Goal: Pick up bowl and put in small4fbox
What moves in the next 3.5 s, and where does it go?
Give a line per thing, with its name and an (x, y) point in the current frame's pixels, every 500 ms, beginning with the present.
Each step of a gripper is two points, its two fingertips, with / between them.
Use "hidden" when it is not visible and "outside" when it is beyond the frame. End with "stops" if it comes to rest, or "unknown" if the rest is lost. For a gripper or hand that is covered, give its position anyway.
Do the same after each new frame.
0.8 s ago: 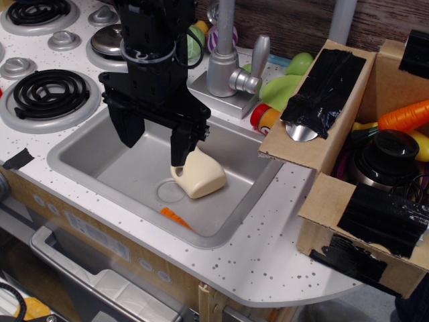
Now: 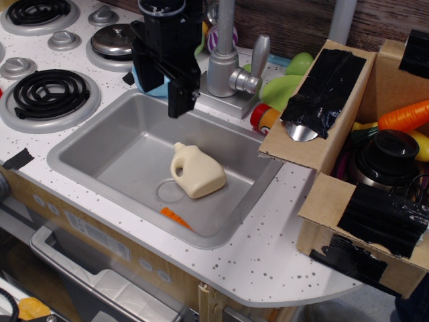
light blue bowl: (158, 78) (158, 78) (158, 78) (152, 76) (156, 78) (193, 85) (279, 93) (377, 73)
black robot gripper: (147, 91)/(174, 117) (150, 86)/(169, 111) (152, 82)/(164, 106) (152, 87)/(159, 104) (164, 95)/(169, 106) (212, 101)/(219, 107) (314, 105)/(324, 111) (419, 89)/(428, 94)

